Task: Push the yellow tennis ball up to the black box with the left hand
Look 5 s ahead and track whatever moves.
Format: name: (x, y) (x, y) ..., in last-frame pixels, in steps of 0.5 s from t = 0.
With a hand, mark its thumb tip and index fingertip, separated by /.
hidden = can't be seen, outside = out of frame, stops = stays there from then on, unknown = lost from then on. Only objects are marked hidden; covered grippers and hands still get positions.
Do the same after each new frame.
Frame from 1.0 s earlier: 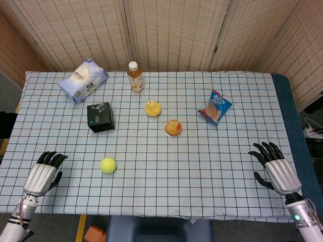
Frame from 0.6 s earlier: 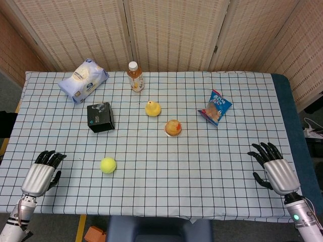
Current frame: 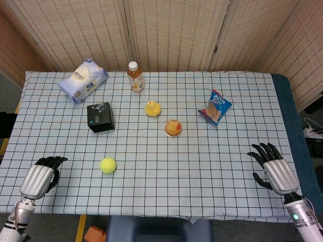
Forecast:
yellow tennis ball: (108, 165) (108, 165) (108, 165) (108, 165) (108, 165) (108, 165) (108, 165) (107, 162) (104, 156) (104, 151) (105, 149)
left robot hand: (57, 170)/(68, 159) (71, 186)/(78, 183) (89, 191)/(95, 191) (97, 187)/(102, 187) (100, 185)/(104, 184) (101, 184)/(109, 180) (103, 182)/(114, 175) (105, 179)/(116, 170) (105, 174)/(114, 165) (104, 170)/(112, 161) (107, 167)/(115, 159)

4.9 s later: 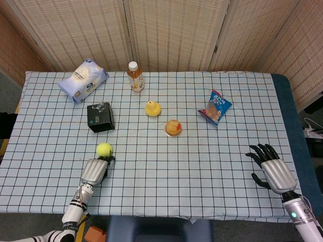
yellow tennis ball: (104, 150) (105, 146) (105, 143) (103, 139) (100, 137) (98, 135) (97, 132) (98, 127) (99, 122) hidden hidden
left robot hand: (107, 168)/(115, 160) (109, 164)/(117, 155) (112, 161)/(119, 151) (112, 156)/(119, 146) (110, 154)/(116, 144) (106, 151)/(111, 140) (106, 149)/(110, 137) (108, 148)/(113, 134) (110, 148)/(115, 132) (103, 151)/(109, 135) (86, 155)/(93, 142)

